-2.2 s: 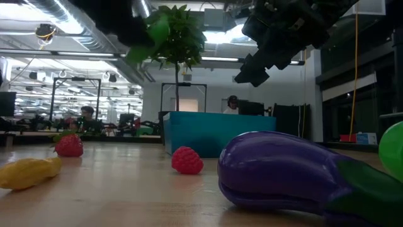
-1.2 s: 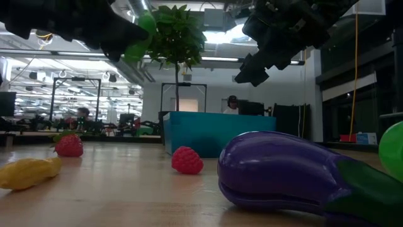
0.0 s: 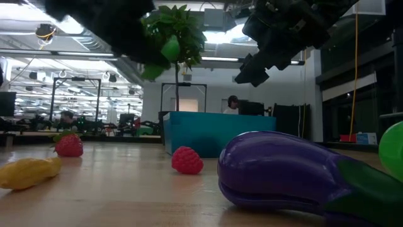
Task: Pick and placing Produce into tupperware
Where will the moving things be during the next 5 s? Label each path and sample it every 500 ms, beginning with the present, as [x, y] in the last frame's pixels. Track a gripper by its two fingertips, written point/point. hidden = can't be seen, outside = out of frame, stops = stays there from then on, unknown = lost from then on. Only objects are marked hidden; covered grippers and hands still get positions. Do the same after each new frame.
green toy pea pod: [161, 58] [180, 66] [178, 74] [183, 90] [185, 90] [185, 101] [184, 101] hidden hidden hidden hidden
robot's left gripper: [170, 68]/[168, 66] [186, 78]/[180, 79] [184, 80]/[173, 84] [187, 99]/[176, 102] [188, 93]/[175, 96] [188, 109]/[175, 112] [187, 109]/[174, 111] [192, 107]/[175, 110] [196, 103]/[183, 108] [194, 66]/[188, 68] [171, 60]/[167, 59]
robot's right gripper: [247, 69]/[236, 82] [253, 76]/[242, 88] [251, 75]/[241, 88] [249, 63]/[239, 75] [274, 33]/[261, 45] [278, 31]/[264, 43] [278, 31]/[264, 43] [280, 33]/[265, 45] [280, 34]/[266, 46] [280, 34]/[266, 46] [293, 21]/[274, 37]

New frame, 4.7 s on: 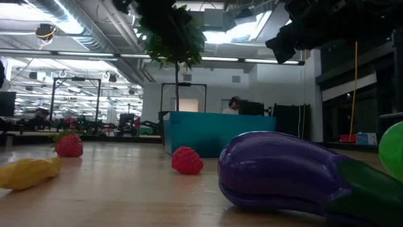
robot's left gripper: [188, 49]/[183, 47] [148, 69]/[145, 68] [86, 88]/[84, 88] [75, 89]/[73, 89] [75, 89]/[75, 89] [69, 108]/[63, 109] [65, 118]/[55, 120] [71, 128]/[61, 131] [74, 140]/[64, 143] [72, 144]/[63, 148] [73, 150]/[66, 153]
robot's right gripper: [281, 31]/[267, 44] [299, 33]/[279, 49] [289, 42]/[272, 58] [285, 35]/[269, 51] stops

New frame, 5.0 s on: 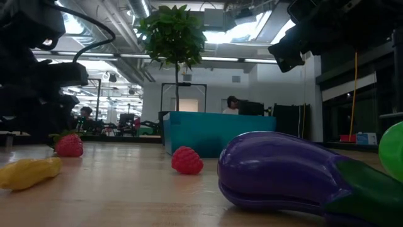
dark toy blackberry: hidden hidden [89, 103] [106, 55] [107, 29] [125, 39] [148, 56] [167, 73] [180, 93] [184, 106] [183, 108]
robot's left gripper: [73, 150]/[66, 153] [72, 149]/[67, 151] [90, 116]/[87, 115] [115, 53]/[111, 49] [109, 25]/[101, 18] [130, 40]/[126, 35] [155, 54]/[155, 50] [175, 74]/[175, 72] [185, 96]/[184, 96] [185, 110]/[184, 111] [182, 122]/[180, 124]

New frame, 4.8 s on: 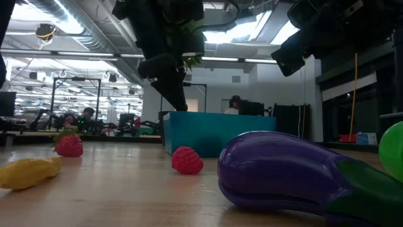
robot's left gripper: [184, 111]/[183, 112] [180, 127]/[179, 130] [179, 125]/[176, 129] [188, 105]/[185, 107] [175, 83]/[175, 84] [137, 73]/[135, 71] [127, 72]/[127, 70] [118, 74]/[117, 73] [108, 77]/[108, 77] [84, 42]/[83, 41] [62, 39]/[58, 36]
robot's right gripper: [289, 42]/[272, 57] [288, 42]/[272, 57] [287, 47]/[271, 61] [288, 49]/[273, 64] [290, 52]/[275, 67] [277, 62]/[268, 78] [287, 56]/[271, 77] [336, 37]/[309, 67] [380, 79]/[336, 102] [378, 80]/[335, 108] outside/[367, 109]

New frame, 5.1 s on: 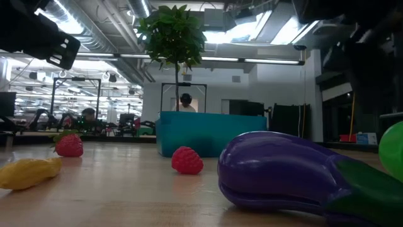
round green toy vegetable: [402, 153] [402, 153] [402, 153] [402, 153] [401, 153] [399, 151] [361, 65] [350, 61] [339, 56] [330, 50] [328, 55]
robot's left gripper: [62, 39]/[57, 36] [64, 40]/[55, 35] [62, 40]/[57, 37] [60, 39]/[59, 38] [61, 40]/[58, 38] [63, 42]/[56, 38] [61, 41]/[58, 40] [60, 39]/[60, 39] [63, 41]/[57, 37] [71, 44]/[62, 39] [81, 47]/[71, 42]
robot's right gripper: outside/[375, 119] outside/[388, 149] outside outside outside outside [373, 77]/[348, 90] [339, 43]/[329, 53] [340, 52]/[329, 64] [320, 53]/[314, 63] [322, 53]/[313, 62]

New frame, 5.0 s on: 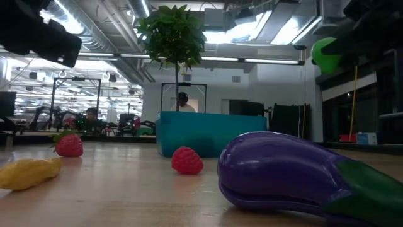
round green toy vegetable: [328, 55] [314, 53] [300, 51] [276, 50] [253, 57] [233, 88] [231, 98] [228, 108] [227, 114] hidden hidden
robot's left gripper: [81, 47]/[71, 42] [111, 59]/[108, 58] [109, 50]/[108, 49] [101, 46]/[101, 46] [99, 45]/[96, 44] [102, 47]/[98, 45] [103, 53]/[102, 53] [102, 57]/[100, 56] [102, 59]/[99, 58] stops
robot's right gripper: [322, 53]/[313, 62] [314, 46]/[304, 57] [301, 39]/[288, 49] [273, 49]/[261, 59] [251, 59]/[242, 69] [231, 91]/[225, 97] [227, 110]/[223, 112] [227, 124]/[222, 122] [226, 125]/[221, 124] [226, 125]/[220, 123] [238, 100]/[233, 103]

